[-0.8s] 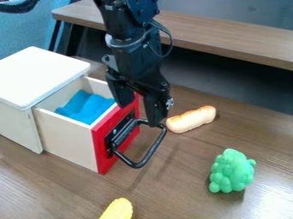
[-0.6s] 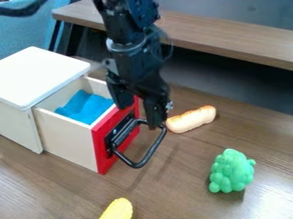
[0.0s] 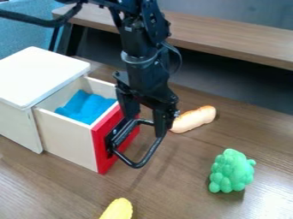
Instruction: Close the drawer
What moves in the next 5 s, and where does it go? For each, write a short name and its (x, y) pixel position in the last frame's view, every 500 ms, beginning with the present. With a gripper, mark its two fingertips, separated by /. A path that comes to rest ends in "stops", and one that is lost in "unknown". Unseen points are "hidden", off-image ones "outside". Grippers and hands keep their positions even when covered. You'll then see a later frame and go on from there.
red-front wooden drawer with black handle: (91, 123) (91, 123) (91, 123) (83, 120) (72, 116) (55, 110) (44, 106) (41, 105) (39, 104) (37, 103) (36, 103)
black robot gripper: (132, 117)/(161, 135) (132, 125)/(161, 138) (130, 128)/(159, 139) (115, 124)/(145, 137) (99, 114)/(129, 131) (77, 123)/(106, 136) (62, 127)/(91, 138) (59, 123)/(86, 137) (60, 123)/(87, 138) (60, 123)/(88, 139) (95, 127)/(121, 153)

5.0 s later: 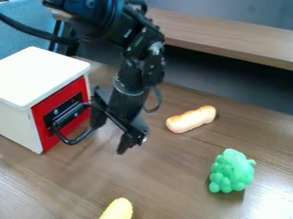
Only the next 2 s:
black robot gripper: (95, 127)/(121, 153) (118, 123)/(145, 147) (128, 114)/(154, 137) (128, 107)/(155, 126) (128, 103)/(156, 120)

